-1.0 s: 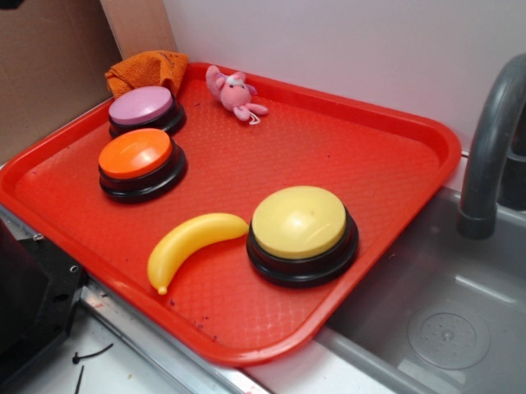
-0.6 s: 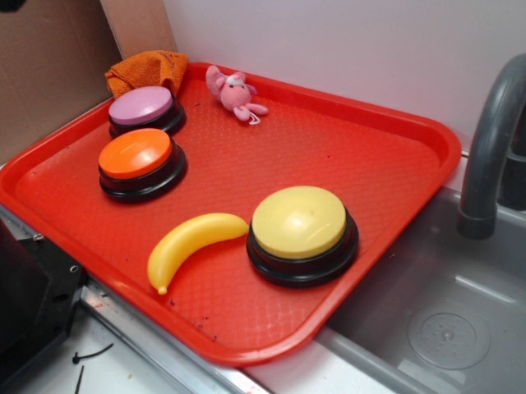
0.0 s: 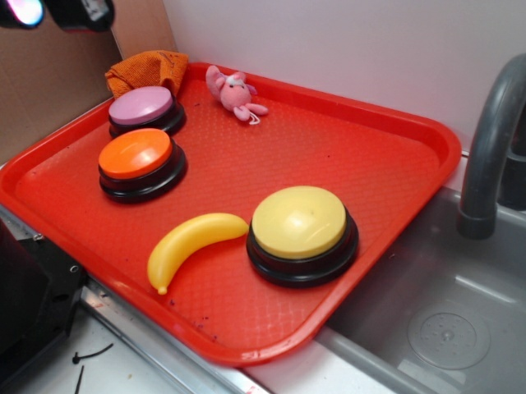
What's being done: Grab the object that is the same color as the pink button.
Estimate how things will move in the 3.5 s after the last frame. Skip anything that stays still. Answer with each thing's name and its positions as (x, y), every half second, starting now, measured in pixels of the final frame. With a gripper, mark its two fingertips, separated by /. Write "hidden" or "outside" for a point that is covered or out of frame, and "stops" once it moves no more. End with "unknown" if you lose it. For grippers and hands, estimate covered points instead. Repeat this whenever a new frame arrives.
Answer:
pink plush bunny: (234, 94) (234, 94) (234, 94) (234, 94) (234, 94) (232, 95) (225, 92) (213, 81)
robot's right gripper: (39, 26)/(97, 27) (103, 48)/(170, 29) (155, 69)/(212, 45) (191, 88)/(244, 68) (209, 97)/(260, 81) (206, 101)/(254, 88) (216, 103)/(246, 98) (218, 90)/(246, 93)

